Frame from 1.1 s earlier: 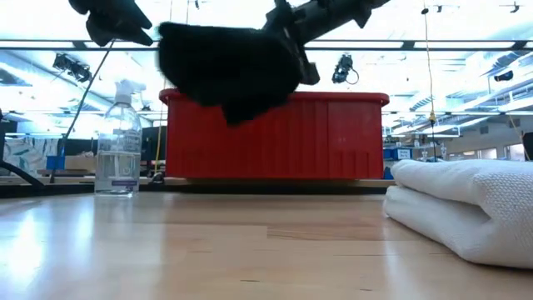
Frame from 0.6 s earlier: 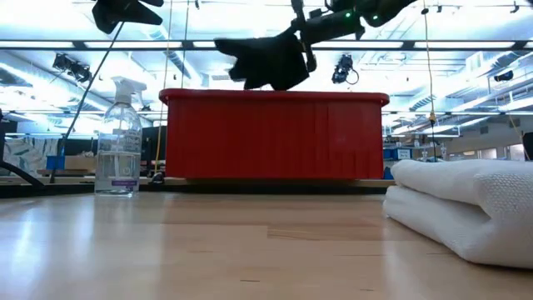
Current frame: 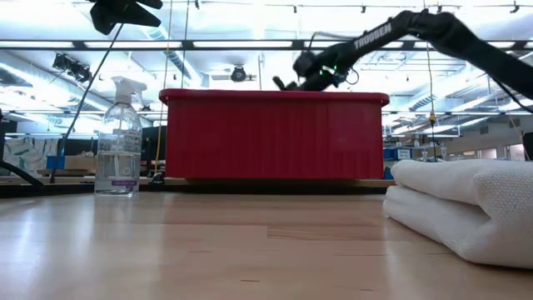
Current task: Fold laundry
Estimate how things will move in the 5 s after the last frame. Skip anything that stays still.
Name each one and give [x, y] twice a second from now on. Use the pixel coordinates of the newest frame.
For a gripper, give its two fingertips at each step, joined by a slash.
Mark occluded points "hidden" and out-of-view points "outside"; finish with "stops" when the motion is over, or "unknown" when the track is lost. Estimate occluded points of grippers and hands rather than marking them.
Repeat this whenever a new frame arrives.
red plastic bin: [274, 134] [274, 134] [274, 134] [274, 134] [274, 144] stops
robot's left gripper: [161, 24]/[162, 7] [159, 23]/[160, 4] [159, 23]/[159, 4] [159, 22]/[160, 2] [156, 24]/[156, 2] [156, 24]/[156, 2] [156, 24]/[156, 2] [158, 15]/outside [129, 0]/outside [120, 30]/[122, 21] [132, 54]/[135, 43]
robot's right gripper: [268, 113]/[271, 118] [272, 108]/[281, 120] [277, 72]/[287, 83] [252, 100]/[263, 105] [260, 112]/[271, 115] [257, 94]/[267, 96] [270, 132]/[280, 131] [281, 36]/[291, 44] outside/[334, 4] outside [377, 28]/[385, 46]

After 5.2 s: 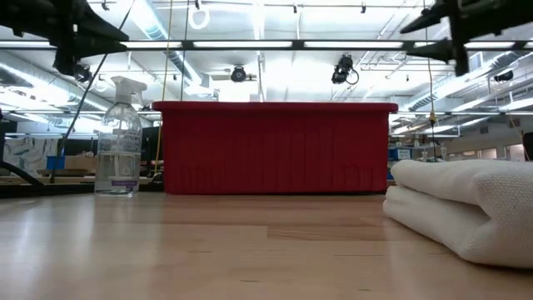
robot's left gripper: [129, 49]/[131, 40] [129, 55]/[129, 51] [135, 78]/[135, 78] [125, 90]/[125, 90] [117, 102]/[117, 102] [115, 110]/[115, 110] [109, 116]/[109, 116] stops
robot's right gripper: [395, 35]/[402, 55] [408, 55]/[411, 77] [403, 75]/[406, 97] [405, 71]/[405, 90] [405, 78]/[406, 92] stops

